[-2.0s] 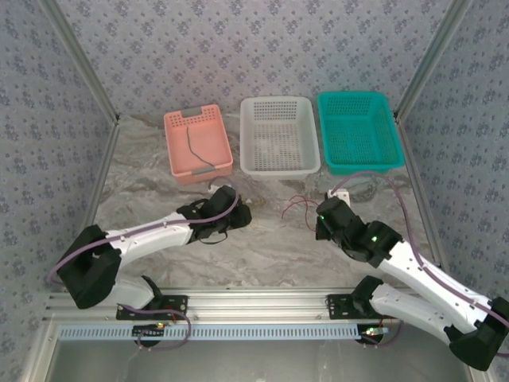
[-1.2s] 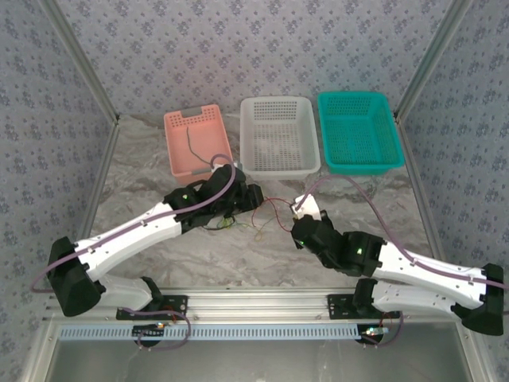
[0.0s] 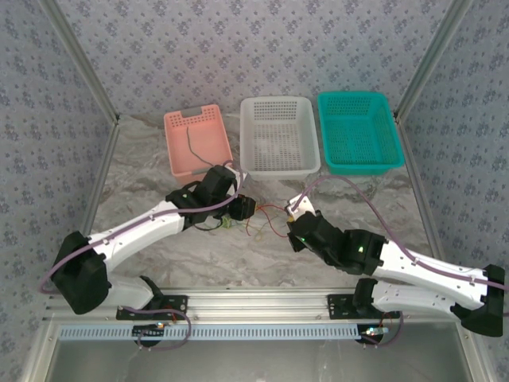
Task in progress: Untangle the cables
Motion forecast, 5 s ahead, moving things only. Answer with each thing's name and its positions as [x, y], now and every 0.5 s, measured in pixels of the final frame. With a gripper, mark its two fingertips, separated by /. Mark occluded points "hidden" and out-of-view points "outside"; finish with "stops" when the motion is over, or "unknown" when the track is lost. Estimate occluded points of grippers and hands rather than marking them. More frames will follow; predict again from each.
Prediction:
red cable: [267, 216] [267, 216] [267, 216] [268, 214] [273, 208] [293, 190] [312, 172] [330, 145] [347, 114] [359, 118] [361, 129]
robot's left gripper: [245, 205]/[253, 207] [245, 208]/[254, 211] [247, 206]/[254, 209] [250, 209]/[252, 209] [250, 208]/[250, 208] [275, 236]/[275, 236] [294, 241]/[294, 241] [300, 230]/[314, 235] [238, 194]/[258, 194] [207, 193]/[227, 191] [216, 198]/[235, 197]
robot's right gripper: [292, 219]/[292, 219] [293, 217]/[294, 217] [291, 219]/[292, 219] [292, 217]/[292, 217] [298, 211]/[299, 211] [308, 186]/[308, 186] [329, 167]/[329, 167] [344, 152]/[344, 152] [379, 115]/[380, 116] [381, 129]/[381, 129] [381, 134]/[389, 144]

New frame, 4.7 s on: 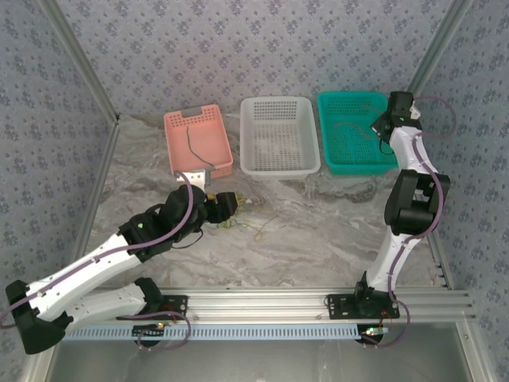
red cable: [363, 123] [359, 133] [356, 143] stops
yellow cable: [254, 227] [254, 227] [254, 227] [273, 216] [304, 199] [339, 172] [319, 163] [293, 164] [273, 166] [269, 180] [273, 207]
yellow cable: [232, 210] [232, 210] [232, 210] [224, 210] [211, 209] hidden [206, 217] stops
green and yellow cable bundle: [232, 212] [232, 212] [232, 212] [224, 211] [211, 210] [205, 211] [206, 216] stops
robot's left gripper: [213, 197]/[233, 196] [212, 204]/[231, 201] [197, 228]/[214, 220] [219, 219]/[231, 215] [211, 217]/[211, 217] [199, 222]/[199, 222] [198, 204]/[213, 199] [226, 186]/[237, 181] [250, 192]/[264, 191] [254, 188]/[267, 190] [248, 166]/[248, 166]
robot's right gripper: [386, 131]/[387, 131] [375, 139]/[384, 149] [273, 216]/[291, 219] [265, 224]/[273, 228] [305, 200]/[305, 200] [358, 177]/[359, 177] [334, 161]/[334, 161] [294, 161]/[295, 161] [283, 168]/[283, 167] [281, 171]/[281, 171] [281, 176]/[282, 175]

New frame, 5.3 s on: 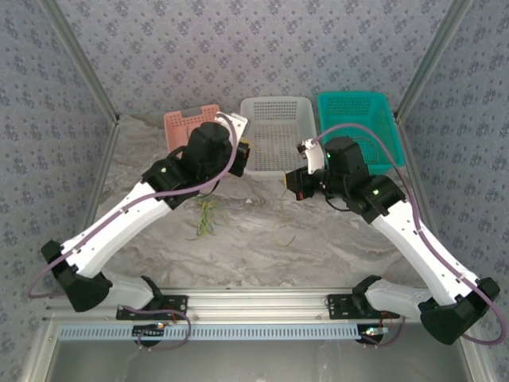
yellow cable: [282, 223] [278, 148] [278, 144] stops
yellow cable: [206, 217] [206, 217] [206, 217] [206, 217] [206, 217] [207, 215] [217, 207] [246, 203] [260, 202] [258, 205] [256, 206]
green and yellow cable bundle: [206, 217] [206, 217] [206, 217] [206, 217] [206, 217] [207, 215] [214, 207] [234, 204] [242, 203] [243, 205] [248, 207]
robot's left gripper: [243, 143]/[243, 143] [219, 128]/[247, 137] [182, 183]/[209, 184] [174, 217]/[195, 211] [193, 229]/[206, 225] [200, 226]/[204, 224] [195, 222]/[195, 222] [203, 213]/[203, 213] [204, 210]/[204, 210] [199, 216]/[199, 216] [197, 214]/[197, 214]
robot's right gripper: [285, 178]/[285, 178] [288, 123]/[288, 123] [289, 81]/[290, 81] [284, 123]/[294, 127] [238, 175]/[253, 171] [219, 218]/[230, 213] [236, 212]/[236, 212] [282, 201]/[282, 201] [302, 205]/[302, 205] [297, 216]/[297, 216] [313, 214]/[314, 214]

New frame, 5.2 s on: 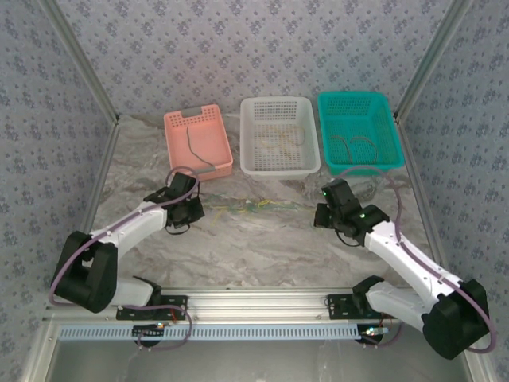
yellow cable: [256, 206] [256, 206] [256, 203] [256, 200] [258, 201] [258, 201] [258, 199] [286, 182] [321, 182] [324, 183] [315, 191]
robot's left gripper: [194, 214]/[194, 214] [187, 214]/[187, 214] [178, 215]/[178, 215] [193, 217]/[193, 217] [201, 213]/[201, 213] [202, 213]/[202, 213] [195, 217]/[195, 217] [185, 218]/[185, 218] [183, 220]/[183, 220] [179, 221]/[179, 221] [185, 202]/[201, 196]
robot's right gripper: [323, 214]/[324, 214] [326, 217]/[326, 217] [329, 214]/[329, 214] [304, 227]/[304, 227] [295, 207]/[311, 207] [248, 200]/[267, 198] [262, 184]/[262, 184] [326, 166]/[326, 166] [354, 173]/[354, 173] [355, 171]/[356, 172] [327, 179]/[327, 179]

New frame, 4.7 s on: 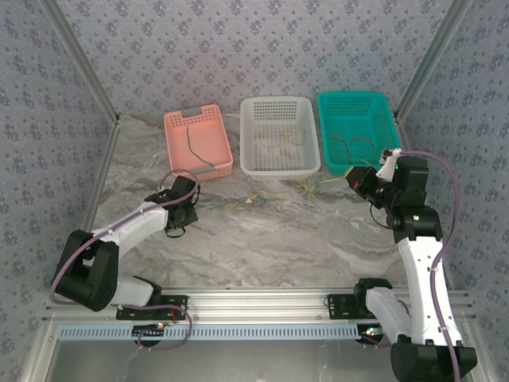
yellow cable: [321, 183] [315, 191] [314, 191] [305, 194] [288, 201] [270, 199] [238, 187] [229, 179] [237, 176] [238, 179] [219, 192]
robot's left gripper: [182, 218]/[182, 218] [192, 196]/[210, 191] [244, 210]/[263, 210] [263, 202]/[277, 188] [270, 200]/[276, 190] [249, 186]/[249, 185] [228, 154]/[229, 154] [234, 131]/[234, 130] [242, 137]/[242, 136] stops
robot's right gripper: [348, 173]/[348, 173] [324, 181]/[324, 181] [330, 178]/[330, 178] [314, 183]/[315, 183] [296, 192]/[297, 192] [284, 208]/[284, 208] [266, 231]/[267, 231] [279, 224]/[295, 211] [258, 182]/[270, 182] [239, 168]/[245, 169] [234, 163]/[234, 163]

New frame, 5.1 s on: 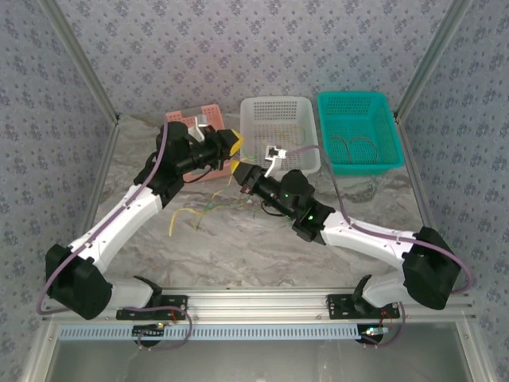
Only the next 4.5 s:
yellow cable: [208, 197] [227, 174] [232, 159] [226, 156] [266, 133] [288, 126] [284, 137] [283, 142] stops
robot's left gripper: [242, 138]/[242, 138] [226, 147]/[226, 146] [195, 161]/[195, 160] [194, 117]/[194, 117] [174, 108]/[187, 85] [181, 199]/[199, 187] [182, 210]/[201, 200] [190, 222]/[205, 215] [219, 226]/[233, 222] [231, 216]/[245, 212]
robot's right gripper: [233, 163]/[233, 163] [257, 158]/[257, 158] [243, 155]/[244, 154] [231, 163]/[232, 162] [282, 151]/[283, 151] [307, 119]/[307, 119] [301, 138]/[301, 138] [296, 135]/[310, 135] [308, 224]/[324, 222] [296, 211]/[311, 206]

